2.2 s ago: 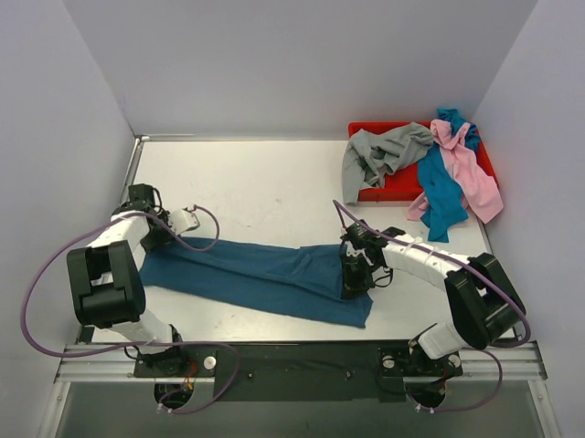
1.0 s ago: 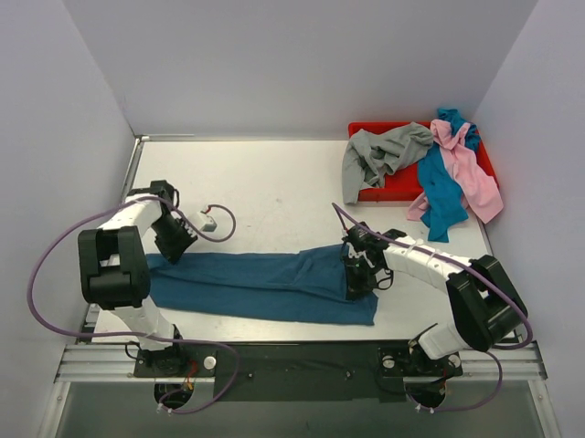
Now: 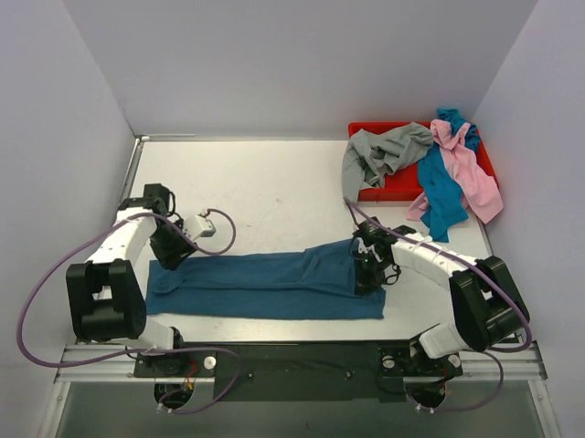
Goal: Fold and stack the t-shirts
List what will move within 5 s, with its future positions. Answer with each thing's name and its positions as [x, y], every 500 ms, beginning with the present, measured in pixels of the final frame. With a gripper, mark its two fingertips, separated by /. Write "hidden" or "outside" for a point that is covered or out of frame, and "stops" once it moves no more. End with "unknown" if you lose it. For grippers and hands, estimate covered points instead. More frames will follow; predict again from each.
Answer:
dark blue t-shirt: [271, 285] [275, 283] [276, 283] [275, 285] [273, 292] [273, 294] [274, 289] [274, 284] [271, 278] [251, 266] [244, 250]
robot's left gripper: [169, 256]/[176, 269] [177, 281]/[181, 290] [175, 289]/[175, 289] [170, 274]/[170, 274] [163, 286]/[170, 304] [214, 254]/[214, 254] [244, 290]/[244, 290] [235, 281]/[237, 287] [205, 259]/[213, 269] [182, 256]/[192, 264] [172, 268]/[182, 275]
robot's right gripper: [356, 294]/[358, 294] [361, 289]/[364, 289] [362, 289]/[365, 289] [365, 286]/[367, 286] [361, 296]/[378, 300] [339, 260]/[341, 260] [347, 263]/[350, 264] [345, 231]/[350, 231] [373, 271]/[395, 276] [357, 244]/[359, 244] [322, 197]/[325, 197]

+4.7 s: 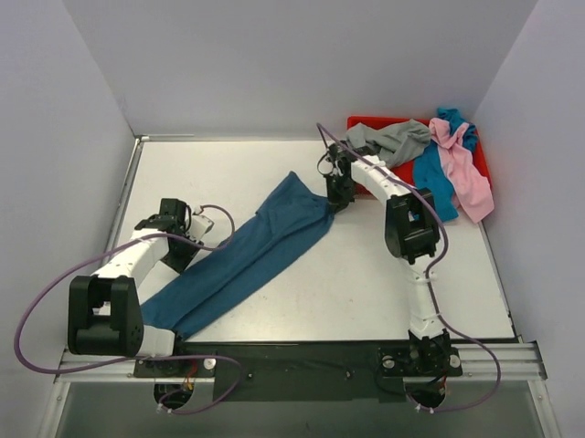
dark blue t-shirt: [241, 260] [248, 242] [257, 234] [267, 234] [279, 236] [279, 236] [279, 236] [286, 234] [285, 235] [287, 220] [285, 212]
robot's left gripper: [170, 263]/[181, 270] [181, 269]/[190, 275] [189, 270]/[197, 276] [216, 290]/[216, 291] [216, 288]/[219, 298] [216, 297]/[211, 310] [232, 309]/[222, 326] [254, 312]/[243, 327] [249, 320]/[249, 320] [262, 280]/[262, 280] [262, 229]/[262, 229]
robot's right gripper: [331, 214]/[333, 214] [322, 183]/[324, 184] [312, 148]/[326, 157] [287, 197]/[300, 191] [298, 301]/[301, 279] [291, 340]/[281, 319] [287, 330]/[285, 327] [301, 332]/[300, 330] [306, 333]/[305, 330] [305, 289]/[306, 286] [310, 234]/[312, 233]

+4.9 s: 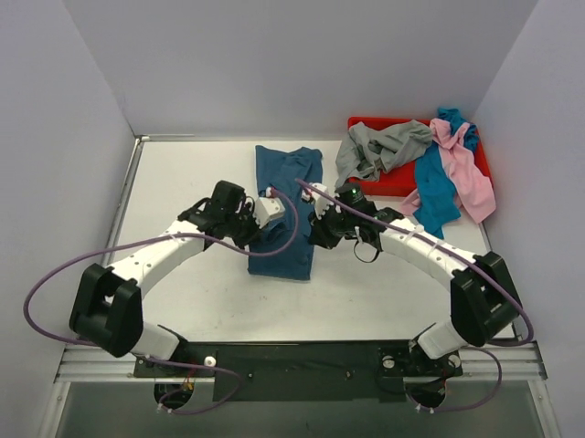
dark blue t-shirt: [285, 214] [286, 207] [286, 204] [286, 204] [286, 204] [286, 204] [286, 204] [287, 202] [286, 203] [283, 207] [279, 223]
robot's left gripper: [260, 238]/[260, 238] [264, 219]/[264, 219] [258, 204]/[269, 216] [272, 219]/[273, 221] [268, 222]/[268, 223] [257, 215]/[258, 223] [260, 250]/[259, 264] [255, 251]/[255, 251] [260, 255]/[260, 255] [254, 260]/[254, 260] [254, 274]/[254, 274]
robot's right gripper: [309, 241]/[311, 239] [310, 214]/[312, 212] [310, 212]/[319, 207] [300, 225]/[303, 225] [309, 234]/[312, 234] [314, 250]/[322, 239] [307, 278]/[308, 260] [311, 265]/[311, 258] [301, 273]/[303, 253] [296, 265]/[296, 260] [296, 274]/[296, 271]

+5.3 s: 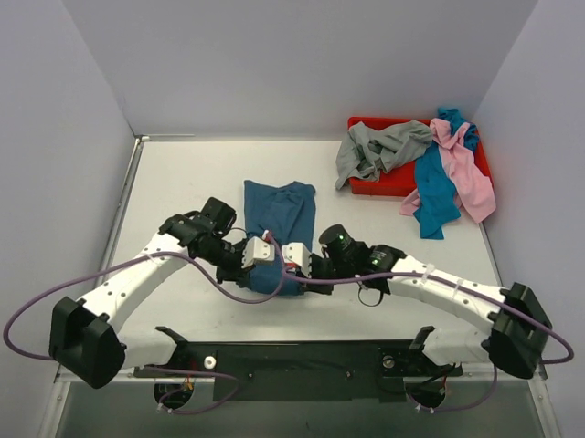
dark blue t-shirt: [278, 238] [277, 264] [275, 260] [275, 255] [279, 248] [282, 244] [282, 244] [282, 242] [282, 243] [279, 245] [277, 245]
robot's left gripper: [250, 282]/[250, 282] [247, 289]/[247, 289] [252, 242]/[252, 242] [260, 218]/[260, 218] [261, 209]/[263, 211] [251, 190]/[252, 190] [264, 211]/[264, 211] [256, 195]/[257, 196] [255, 258]/[256, 258] [248, 252]/[253, 252] [243, 242]/[259, 240]
robot's right gripper: [299, 289]/[299, 286] [306, 311]/[306, 307] [304, 248]/[305, 247] [308, 230]/[310, 230] [313, 222]/[315, 223] [320, 205]/[326, 206] [306, 219]/[308, 219] [304, 205]/[307, 205] [296, 258]/[299, 258] [306, 266]/[309, 267] [318, 245]/[335, 246]

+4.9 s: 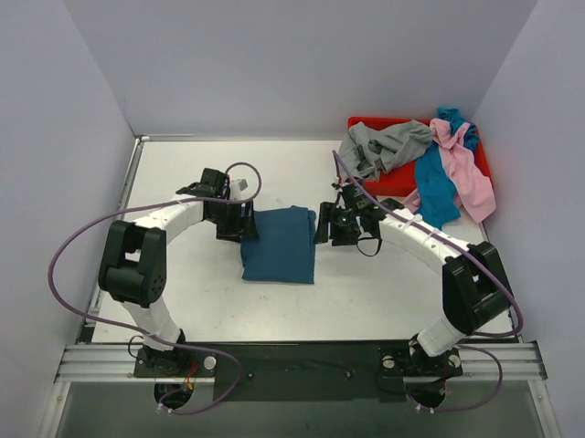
dark blue t-shirt: [279, 245] [268, 244] [182, 272] [147, 292] [143, 294] [139, 296] [140, 299] stops
robot's left gripper: [241, 240]/[259, 239] [245, 242]/[245, 242] [154, 272]/[154, 272] [120, 285]/[120, 285] [83, 277]/[108, 291] [109, 268]/[109, 268] [110, 276]/[110, 276] [182, 207]/[196, 217] [211, 239]/[225, 246] stops
robot's right gripper: [314, 243]/[331, 244] [326, 246]/[343, 247] [331, 247]/[348, 247] [335, 247]/[352, 246] [338, 238]/[355, 236] [334, 232]/[351, 230] [340, 229]/[357, 227] [368, 236]/[401, 237] [395, 253]/[428, 259] [401, 236]/[433, 242] [398, 233]/[431, 237]

